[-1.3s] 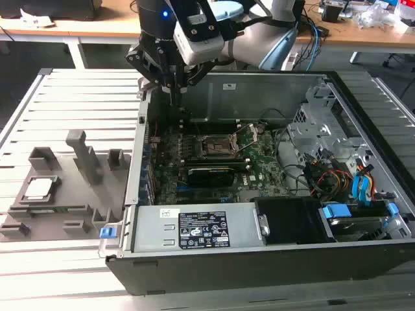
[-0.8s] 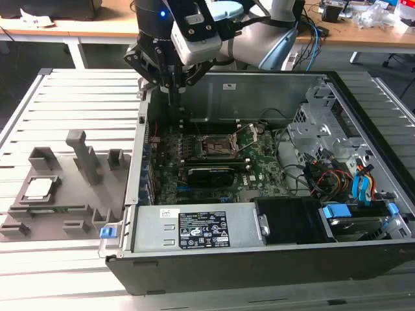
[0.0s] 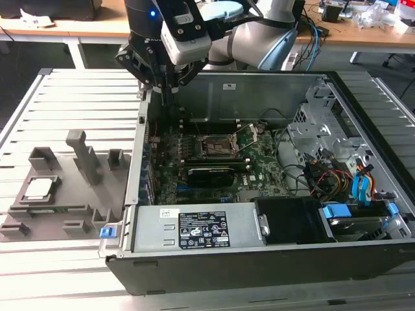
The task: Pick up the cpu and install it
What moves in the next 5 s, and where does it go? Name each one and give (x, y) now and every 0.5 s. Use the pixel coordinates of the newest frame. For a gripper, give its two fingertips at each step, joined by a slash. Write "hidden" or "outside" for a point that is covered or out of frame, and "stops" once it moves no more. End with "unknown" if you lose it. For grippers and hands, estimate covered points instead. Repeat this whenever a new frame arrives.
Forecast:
gripper: (170, 113)/(169, 113) (159, 114)/(159, 114) (154, 114)/(153, 114) (146, 114)/(145, 114) (133, 114)/(132, 114) (126, 115)/(126, 115) (119, 115)/(119, 115) (111, 115)/(110, 115) (101, 115)/(101, 115) (93, 116)/(92, 116) (84, 116)/(83, 116)

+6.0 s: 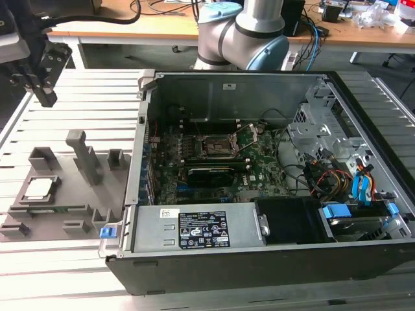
gripper: (59, 117)/(58, 117) (47, 117)/(47, 117) (32, 118)/(32, 118) (24, 118)/(23, 118) (12, 118)/(12, 118) (5, 119)/(5, 119) (1, 126)/(1, 126) (2, 128)/(1, 128) (2, 128)/(1, 128) (2, 128)/(1, 128) (12, 128)/outside

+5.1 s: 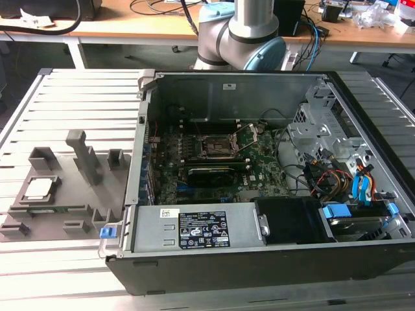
gripper: (13, 128)/outside (16, 127)/outside (14, 131)/outside (14, 132)/outside (14, 131)/outside (16, 134)/outside (17, 135)/outside (18, 137)/outside (19, 139)/outside stops

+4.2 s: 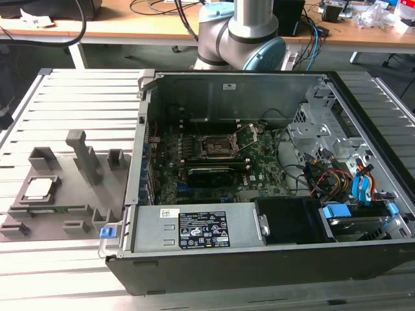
gripper: (20, 139)/outside (21, 140)/outside (22, 142)/outside (23, 144)/outside (24, 145)/outside (25, 147)/outside (27, 149)/outside (28, 150)/(0, 151) (29, 152)/(2, 153) (30, 154)/(3, 154) (32, 156)/(5, 157)

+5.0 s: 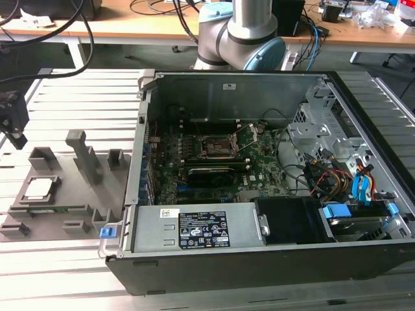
gripper: (32, 156)/(5, 157) (33, 158)/(7, 159) (35, 160)/(9, 161) (37, 163)/(11, 164) (41, 168)/(16, 169) (44, 172)/(19, 173) (46, 175)/(22, 176) (48, 178)/(25, 179) (50, 181)/(27, 182) (54, 186)/(31, 187) (58, 191)/(35, 193)

